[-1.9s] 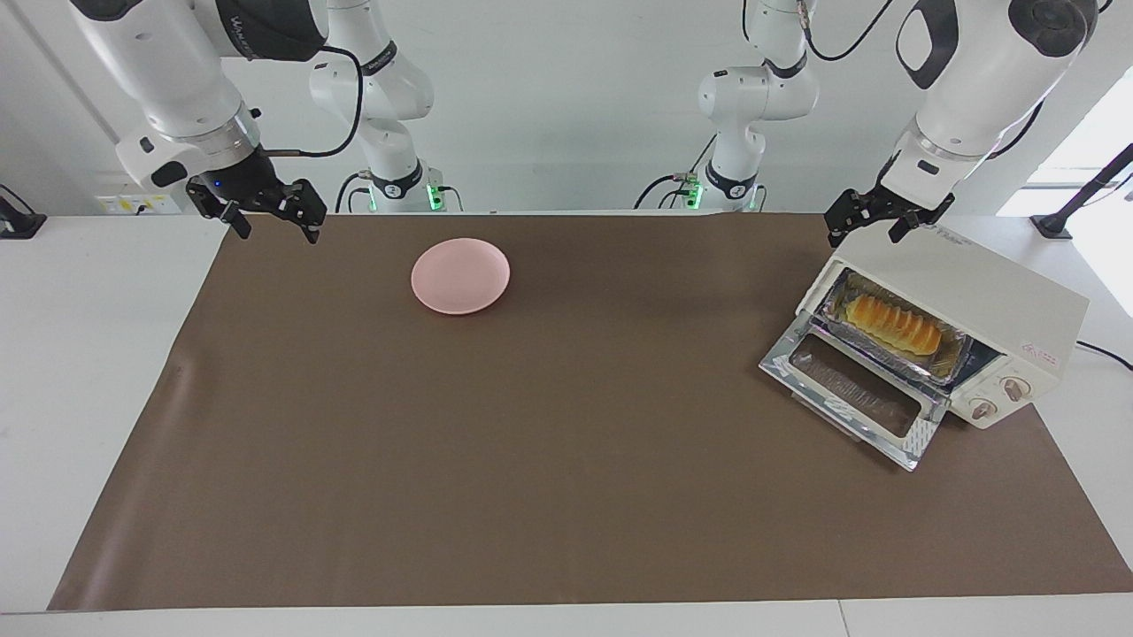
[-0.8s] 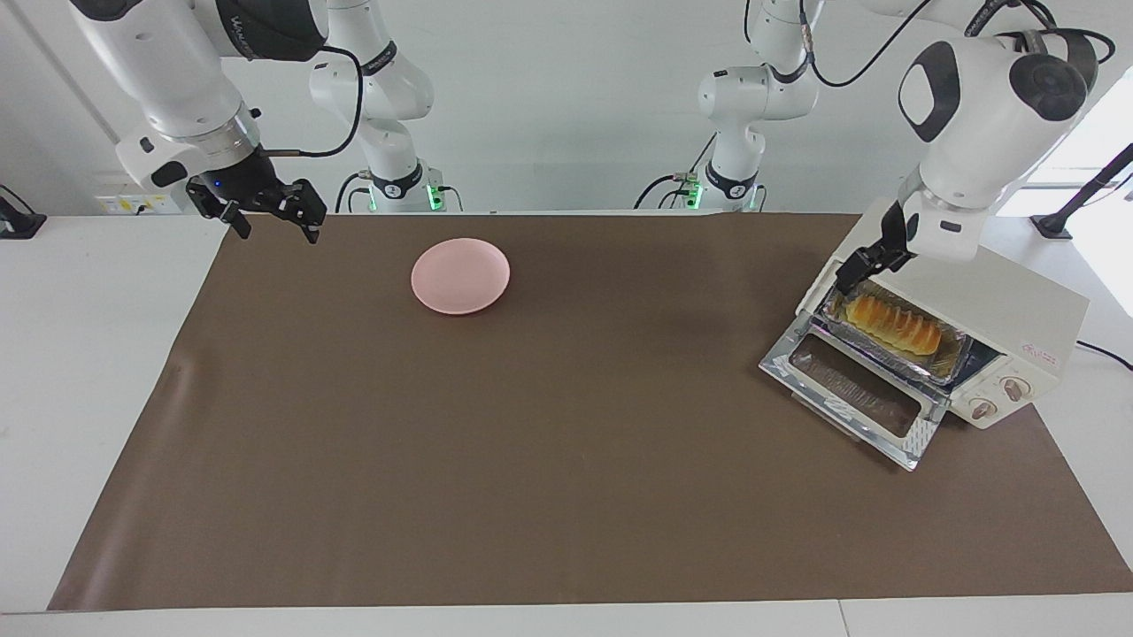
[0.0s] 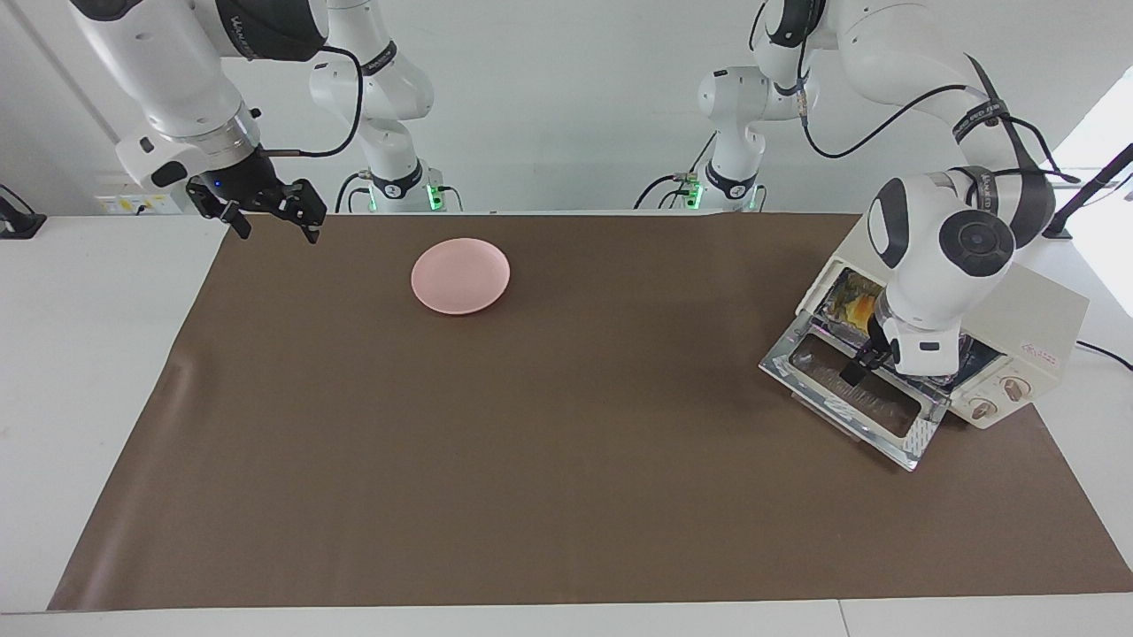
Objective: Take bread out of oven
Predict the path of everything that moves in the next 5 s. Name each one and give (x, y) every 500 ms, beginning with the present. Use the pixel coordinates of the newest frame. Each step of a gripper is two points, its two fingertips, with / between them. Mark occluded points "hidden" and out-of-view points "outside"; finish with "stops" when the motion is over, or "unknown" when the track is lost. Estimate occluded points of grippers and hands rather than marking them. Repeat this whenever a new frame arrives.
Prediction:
foil tray: (890, 329) (890, 329) (890, 329) (849, 359) (697, 355) (567, 327) stops
yellow ridged bread: (892, 324) (892, 324) (892, 324) (853, 361) (700, 357) (567, 330) stops
robot's left gripper: (855, 381)/(889, 346) (853, 376)/(886, 340) (852, 374)/(874, 347) (838, 374)/(839, 374) (653, 358)/(653, 358) (523, 322)/(524, 322) (518, 324)/(534, 325) (568, 302)/(618, 296) (749, 281)/(799, 271) (832, 225)/(884, 221) (830, 217)/(883, 214)

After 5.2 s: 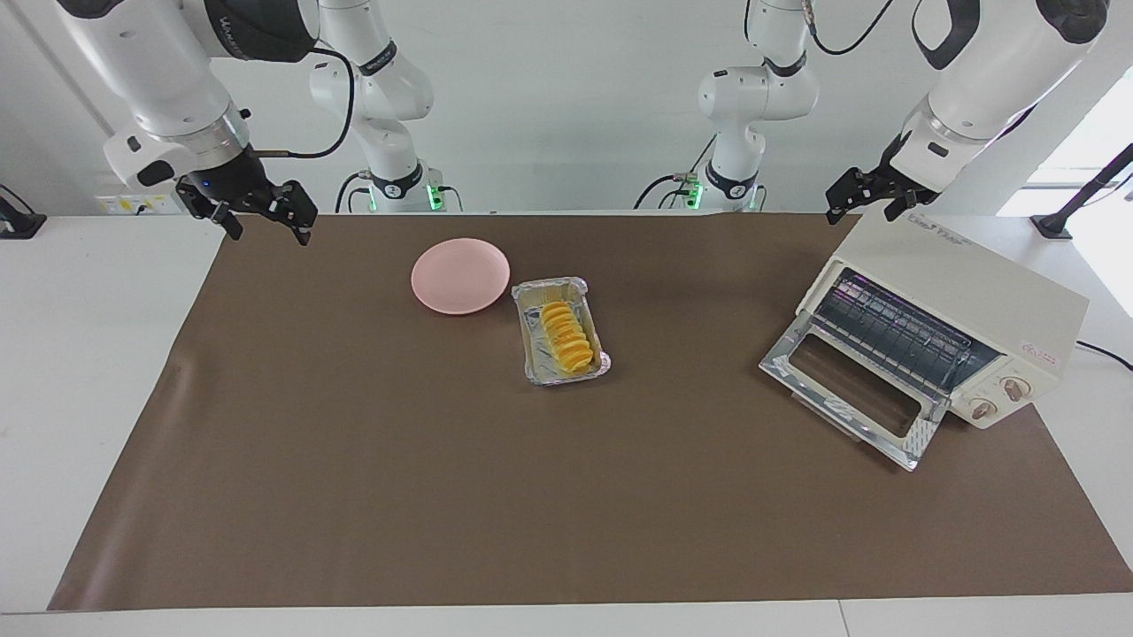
foil tray: (559, 331) (559, 331) (559, 331) (559, 331) (560, 331) (565, 331) (489, 346) (420, 362) (429, 367) stops
yellow ridged bread: (565, 336) (565, 336) (565, 336) (565, 336) (566, 336) (570, 336) (496, 352) (430, 368) (440, 373) stops
robot's right gripper: (240, 234)/(303, 240) (312, 274)/(375, 269) (423, 335)/(475, 316) (489, 343)/(536, 330) (503, 341)/(546, 334) (529, 337)/(535, 337) (398, 359)/(399, 358) (391, 361)/(392, 361) (395, 366)/(396, 366) (384, 367)/(404, 365) (376, 364)/(425, 355)

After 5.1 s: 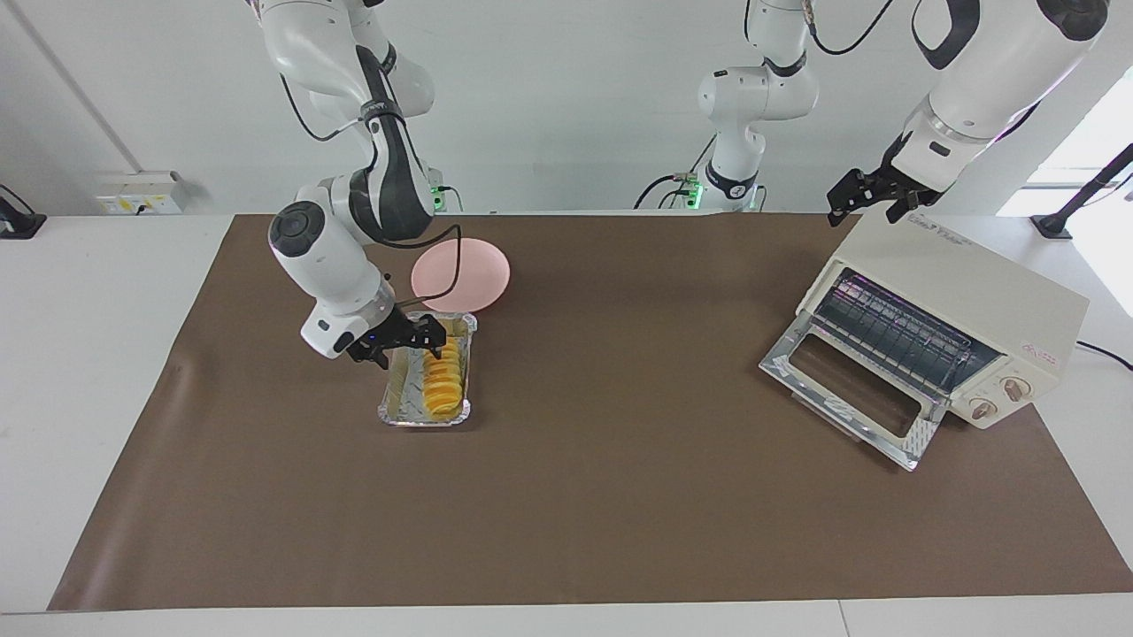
yellow ridged bread: (441, 375) (441, 375) (441, 377) (429, 362) (425, 312) (437, 270) (448, 263) (454, 271) stops
robot's right gripper: (386, 364)/(435, 355) (410, 367)/(457, 360) (426, 370)/(451, 367) (425, 360)/(432, 359) (423, 281)/(428, 281) (442, 239)/(447, 239) (445, 256)/(450, 256) (448, 261)/(453, 261) (456, 265)/(461, 265) (444, 263)/(479, 263) (366, 253)/(419, 245)

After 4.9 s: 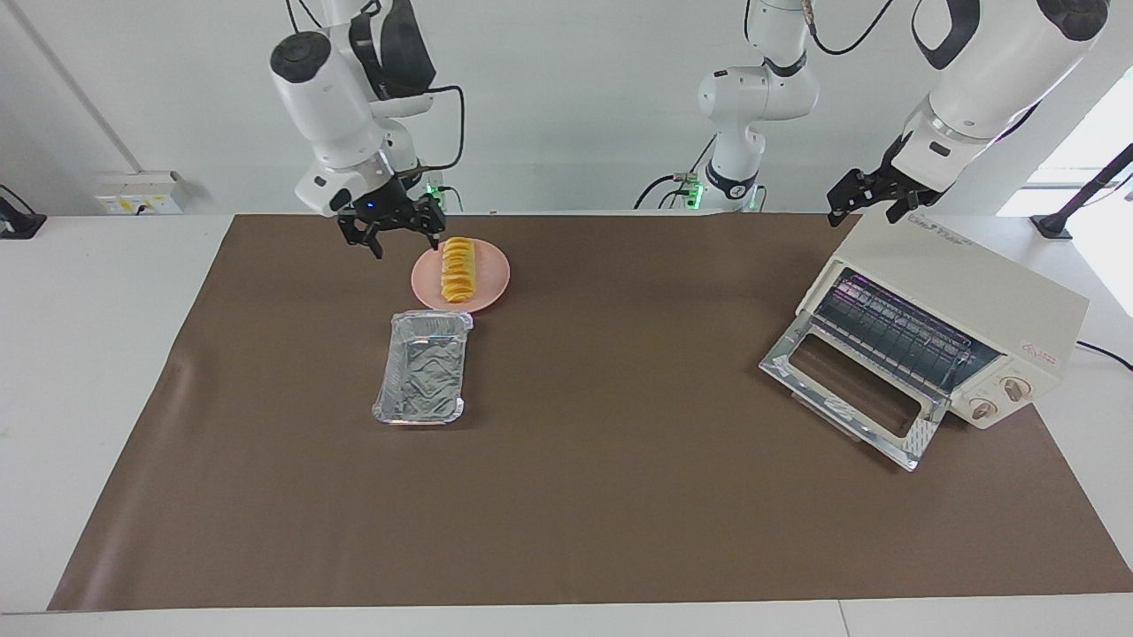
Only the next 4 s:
robot's right gripper: (390, 256)/(441, 249) (269, 245)/(334, 238) (229, 250)/(296, 247) (219, 247)/(286, 244) (211, 241)/(276, 239) (210, 241)/(275, 239) (201, 237)/(267, 239) stops

